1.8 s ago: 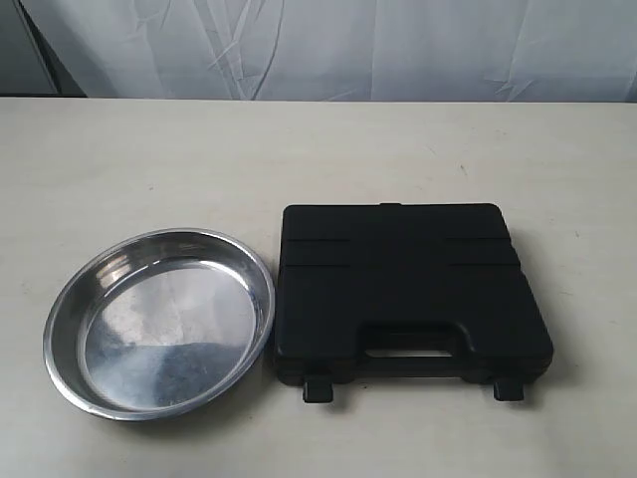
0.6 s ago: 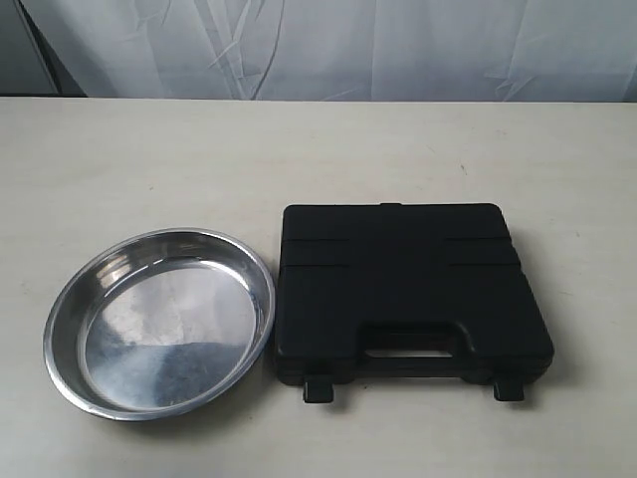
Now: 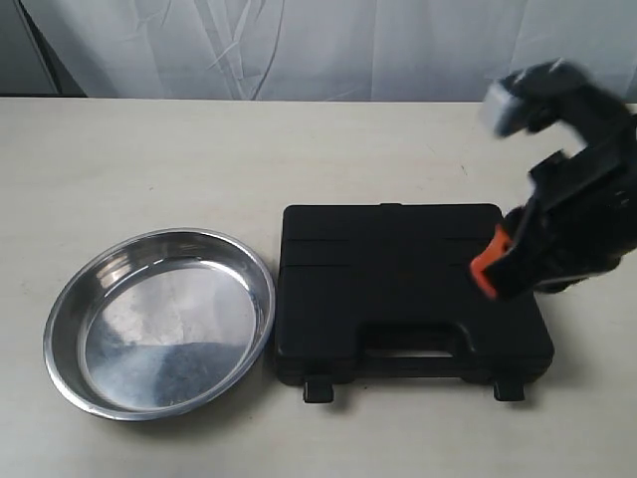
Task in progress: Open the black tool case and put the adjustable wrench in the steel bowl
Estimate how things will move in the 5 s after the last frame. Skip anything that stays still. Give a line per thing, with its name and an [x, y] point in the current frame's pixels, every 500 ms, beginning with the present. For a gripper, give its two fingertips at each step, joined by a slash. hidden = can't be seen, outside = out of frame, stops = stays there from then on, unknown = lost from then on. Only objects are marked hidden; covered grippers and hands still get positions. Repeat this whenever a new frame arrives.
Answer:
black tool case: [410, 295] [410, 295] [410, 295] [411, 295] [421, 301] [448, 293] [455, 299] [450, 315] [450, 315] [453, 310] [455, 312]
robot's right gripper: [469, 280]/[479, 272] [423, 397]/[438, 362] [416, 377]/[433, 343] [420, 386]/[434, 356] [429, 373]/[444, 344] [458, 266]/[478, 240] [527, 96]/[528, 95] [415, 336]/[446, 300] [409, 381]/[436, 350] [408, 382]/[426, 362] [409, 364]/[425, 345]

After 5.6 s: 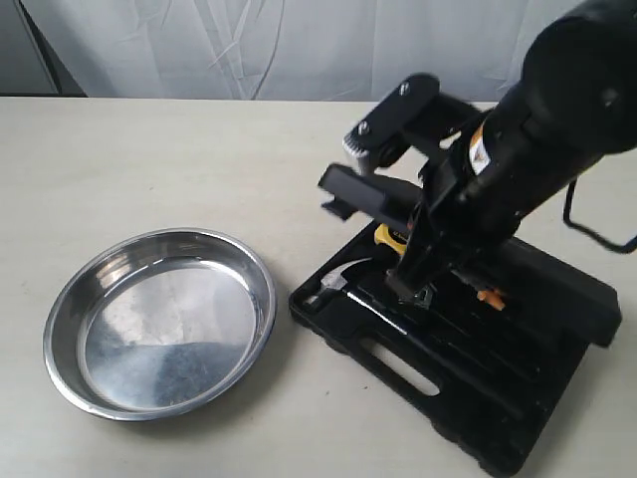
black tool case: [458, 317] [472, 281] [470, 307] [470, 307] [470, 307] [470, 307] [470, 307] [468, 307] [463, 306] stops
adjustable wrench: [454, 327] [422, 339] [422, 339] [422, 339] [422, 339] [422, 339] [422, 339] [419, 328] [412, 307] [368, 295] [267, 300]
robot's right gripper: [419, 256]/[432, 240] [522, 128]/[533, 113] [538, 108]/[538, 108] [380, 303]/[380, 303] [601, 348]/[601, 348] [451, 248]/[451, 248] [411, 334]/[446, 313] [411, 353]/[436, 334] [400, 336]/[416, 323] [357, 280]/[375, 269] [157, 234]/[177, 222]

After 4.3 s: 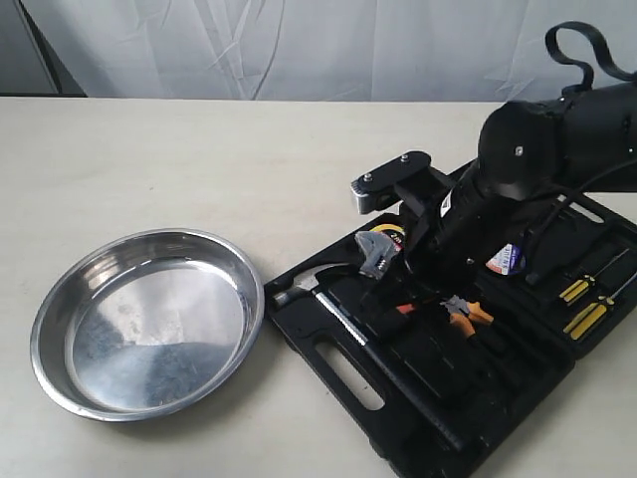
adjustable wrench: [408, 294] [307, 298] [207, 302] [167, 310] [169, 321] stops
robot's right gripper: [394, 309]/[411, 297] [226, 223]/[245, 212] [125, 282]/[144, 270] [130, 309]/[158, 292] [175, 262]/[175, 262] [436, 163]/[436, 163] [624, 130]/[624, 130] outside stops

